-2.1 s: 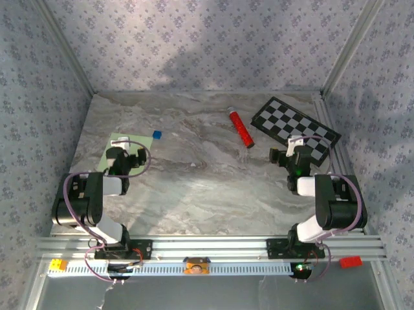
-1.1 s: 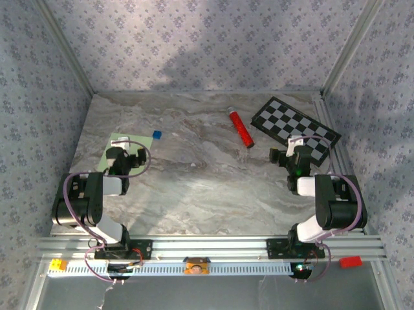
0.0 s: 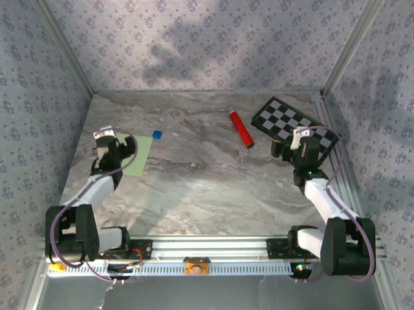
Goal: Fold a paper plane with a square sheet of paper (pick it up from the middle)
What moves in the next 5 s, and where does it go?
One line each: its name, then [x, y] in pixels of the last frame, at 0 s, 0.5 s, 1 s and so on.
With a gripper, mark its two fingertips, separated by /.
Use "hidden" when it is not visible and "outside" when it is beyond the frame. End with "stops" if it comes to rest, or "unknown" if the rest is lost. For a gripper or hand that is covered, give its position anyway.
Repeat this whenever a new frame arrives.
light green paper sheet: [125, 154] [125, 154] [125, 154] [140, 164] [154, 173] [172, 182] [174, 183] [177, 184] [184, 184] [191, 184] [195, 185]
robot's left gripper: [105, 147]/[127, 139] [108, 156]/[127, 144] [122, 153]/[138, 140] [127, 162]/[142, 148] [142, 180]/[157, 165] [173, 184]/[190, 171] [162, 171]/[183, 167] [165, 177]/[185, 171] [183, 183]/[203, 175] [180, 170]/[202, 171] [180, 174]/[201, 175]
robot's right gripper: [277, 142]/[300, 143] [258, 148]/[276, 154] [247, 154]/[264, 160] [245, 158]/[262, 165] [246, 159]/[264, 167] [247, 160]/[265, 170] [242, 158]/[259, 166] [240, 158]/[257, 166] [240, 162]/[257, 170] [230, 164]/[248, 173] [229, 168]/[248, 177]

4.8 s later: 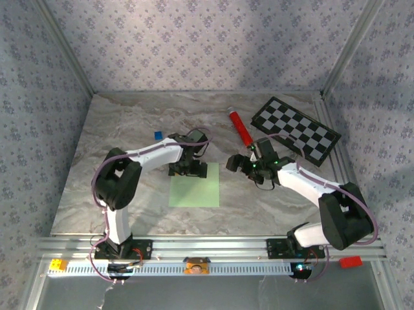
light green paper sheet: [195, 185] [195, 185] [195, 185] [194, 185] [195, 185] [195, 184] [201, 176] [216, 165] [222, 172] [219, 175] [215, 175]
robot's left gripper: [179, 175]/[200, 176] [183, 177]/[205, 177] [185, 182]/[206, 183] [182, 183]/[204, 182] [183, 183]/[205, 183] [186, 183]/[203, 183] [195, 172]/[203, 171] [208, 163]/[214, 160] [219, 172]/[224, 169] [208, 177]/[217, 174] [201, 174]/[212, 171]
robot's right gripper: [229, 166]/[247, 175] [230, 169]/[248, 178] [230, 170]/[249, 179] [230, 171]/[249, 179] [231, 172]/[249, 180] [232, 171]/[251, 179] [242, 166]/[260, 175] [252, 163]/[268, 175] [243, 165]/[257, 175] [238, 166]/[251, 174] [234, 165]/[247, 173]

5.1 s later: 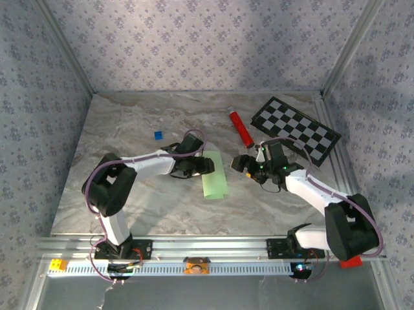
robot's right gripper: [233, 165]/[246, 173] [228, 168]/[240, 175] [226, 169]/[238, 174] [225, 168]/[237, 174] [225, 169]/[237, 175] [225, 170]/[237, 175] [225, 170]/[237, 175] [226, 172]/[235, 176] [221, 172]/[221, 172] [215, 172]/[215, 172] [214, 176]/[214, 176]

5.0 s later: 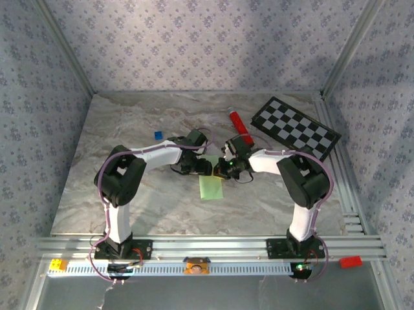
robot's left gripper: [195, 174]/[207, 174] [190, 173]/[204, 172] [206, 166]/[208, 165] [215, 173]/[215, 173] [210, 180]/[210, 180] [208, 179]/[208, 179] [211, 184]/[211, 184] [209, 186]/[209, 186] [211, 190]/[211, 190] [211, 192]/[211, 192] [211, 196]/[211, 196]
robot's right gripper: [214, 176]/[214, 176] [215, 176]/[215, 176] [222, 176]/[222, 176] stops

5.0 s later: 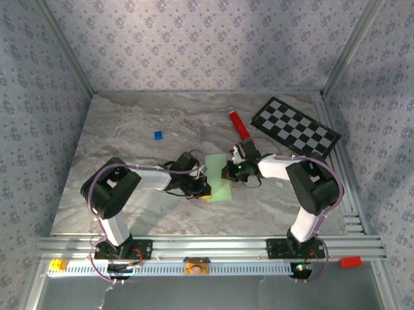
robot's left gripper: [211, 196]/[211, 196] [210, 200]/[210, 200] [209, 202]/[209, 202] [208, 181]/[208, 181] [209, 168]/[209, 168] [207, 174]/[207, 174] [208, 167]/[208, 167] [206, 168]/[206, 168] [207, 166]/[207, 166] [208, 162]/[208, 162] [207, 161]/[207, 161]

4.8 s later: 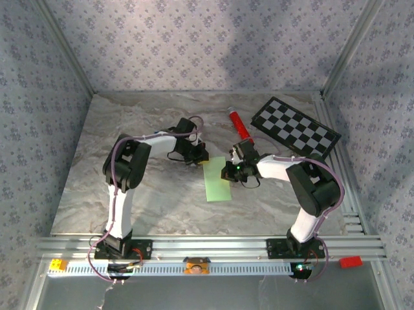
robot's left gripper: [208, 161]/[208, 161] [205, 158]/[205, 158] [204, 157]/[204, 157] [203, 148]/[203, 148] [207, 167]/[207, 167] [203, 164]/[203, 164] [206, 158]/[206, 158] [209, 162]/[209, 162] [207, 159]/[207, 159] [202, 154]/[202, 154] [210, 160]/[210, 159]

